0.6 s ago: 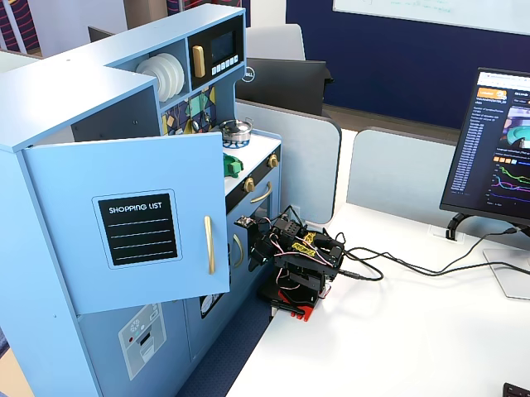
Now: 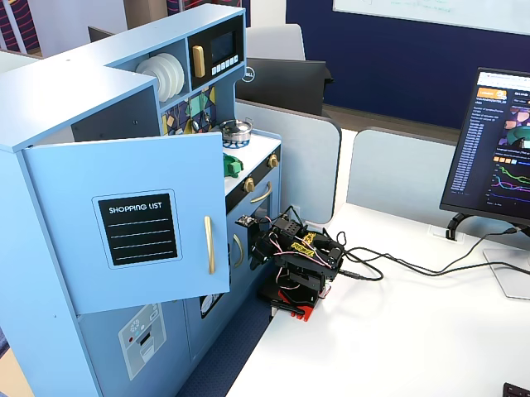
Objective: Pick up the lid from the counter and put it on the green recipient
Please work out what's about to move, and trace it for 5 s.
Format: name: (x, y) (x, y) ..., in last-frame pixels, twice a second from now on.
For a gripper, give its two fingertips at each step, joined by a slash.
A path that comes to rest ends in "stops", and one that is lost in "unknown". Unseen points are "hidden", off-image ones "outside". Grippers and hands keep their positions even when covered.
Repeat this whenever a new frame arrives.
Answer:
green lid: (223, 164) (223, 164) (223, 164) (223, 164) (222, 163) (220, 163) (216, 152) (204, 130) (183, 134) hidden hidden
black robot gripper: (251, 270)/(249, 267) (242, 239)/(243, 236) (233, 207)/(236, 204) (224, 175)/(229, 173) (216, 173)/(230, 165) (212, 171)/(223, 164) (210, 160)/(216, 155) (205, 141)/(210, 136) (191, 148)/(196, 143) (188, 163)/(193, 158) (187, 165)/(192, 159)

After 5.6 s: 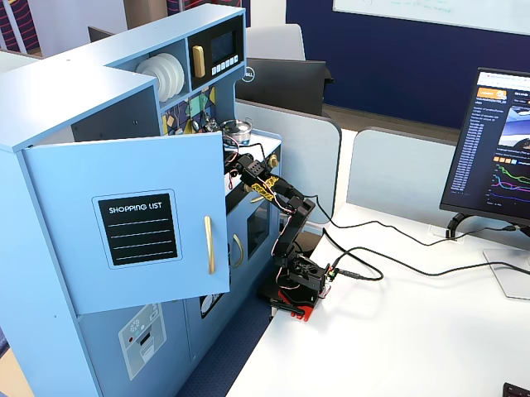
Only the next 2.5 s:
black robot gripper: (186, 165)/(196, 155) (188, 164)/(198, 155) (190, 164)/(200, 155) (210, 199)/(216, 192) (230, 235)/(233, 230) (251, 270)/(249, 267)

